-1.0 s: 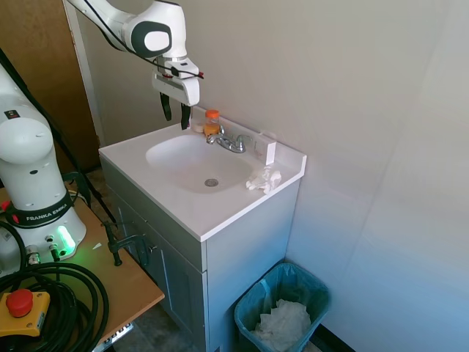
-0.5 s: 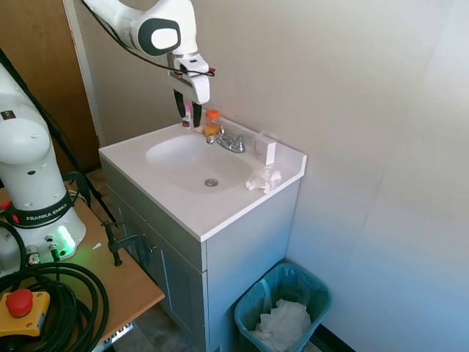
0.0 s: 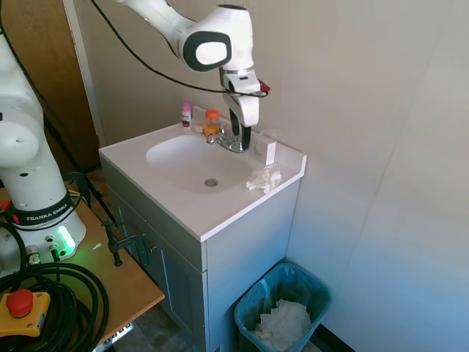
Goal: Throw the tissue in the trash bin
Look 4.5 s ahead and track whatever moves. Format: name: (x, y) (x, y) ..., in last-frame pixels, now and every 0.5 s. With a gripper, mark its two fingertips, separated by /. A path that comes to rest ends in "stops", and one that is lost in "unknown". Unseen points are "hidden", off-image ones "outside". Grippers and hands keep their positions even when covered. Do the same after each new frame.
crumpled white tissue: (264, 180) (264, 180) (264, 180) (265, 182) (271, 191) (277, 200) (285, 212) (288, 243) (283, 294) (280, 322)
robot gripper: (236, 136)/(246, 148) (246, 147)/(254, 160) (256, 159)/(262, 172) (266, 171)/(270, 183) (273, 185)/(276, 193) (280, 198)/(282, 202) (288, 211)/(289, 214) (288, 207)/(290, 214) (278, 183)/(283, 198) (273, 171)/(279, 190)

